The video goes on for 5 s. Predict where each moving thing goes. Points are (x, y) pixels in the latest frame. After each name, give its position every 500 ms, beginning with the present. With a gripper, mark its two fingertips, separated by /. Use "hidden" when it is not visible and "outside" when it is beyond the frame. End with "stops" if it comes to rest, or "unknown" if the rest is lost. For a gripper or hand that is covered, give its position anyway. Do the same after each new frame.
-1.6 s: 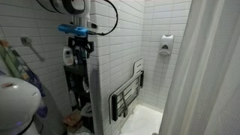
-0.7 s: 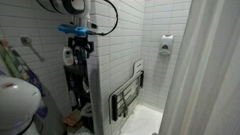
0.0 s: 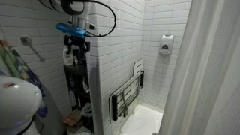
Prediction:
gripper: (83, 58)/(70, 53) (83, 58)/(70, 55) (99, 62)/(87, 62) (116, 63)/(106, 63) (133, 65)/(124, 65) (150, 63)/(141, 64) (170, 56)/(160, 59) (176, 53)/(168, 56) (185, 60)/(176, 61) (185, 63)/(179, 62) (178, 62)/(177, 62)

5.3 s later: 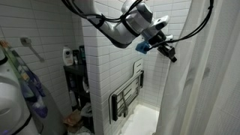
white shower curtain: (208, 69) (193, 68) (178, 67) (163, 66) (156, 65) (165, 66) (173, 67) (172, 66) (169, 65) (170, 65) (171, 65)
gripper: (174, 60)/(174, 60) (144, 57)/(144, 57) (114, 55)/(114, 55) (91, 54)/(91, 54) (85, 56)/(82, 54) (82, 57)/(72, 53) (67, 53)/(53, 45) (47, 52)/(31, 42) (29, 54)/(10, 45) (22, 57)/(1, 50) (23, 59)/(3, 54)

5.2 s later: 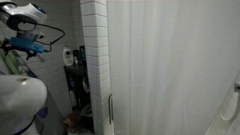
gripper: (27, 60)/(8, 55) (39, 61)/(23, 59) (40, 61)/(24, 59) (41, 61)/(25, 60) (40, 60)/(25, 60) (31, 49)/(15, 47) (25, 44)/(8, 39) (17, 40)/(0, 34) (4, 39)/outside outside (2, 48)/outside

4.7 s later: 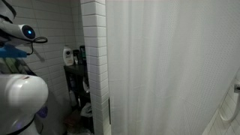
gripper: (0, 47)/outside (2, 49)/outside (1, 46)/outside (7, 46)/outside (10, 46)/outside (8, 48)/outside (5, 49)/(2, 49) (6, 48)/(4, 48) (6, 46)/(4, 46) (7, 35)/(4, 35) (4, 33)/outside

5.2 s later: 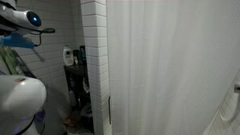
gripper: (5, 37)/outside (34, 45)/(19, 42) (28, 49)/(13, 44) (18, 49)/(4, 43) (13, 50)/outside (12, 55)/outside (15, 55)/outside (14, 54)/outside (11, 55)/outside (8, 54)/(4, 54) (8, 53)/(5, 53)

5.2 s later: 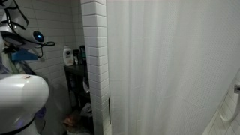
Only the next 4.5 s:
colourful patterned towel: (23, 82) (27, 80) (25, 81) (18, 82) (15, 85) (24, 85) (41, 83) (46, 81) (51, 76) (52, 69)
gripper: (9, 52)/(6, 52) (10, 44)/(7, 44) (9, 42)/(6, 41) outside outside (5, 38)/(2, 37) (19, 42)/(16, 41) (39, 47)/(36, 46) (41, 39)/(39, 38) (39, 28)/(37, 27)

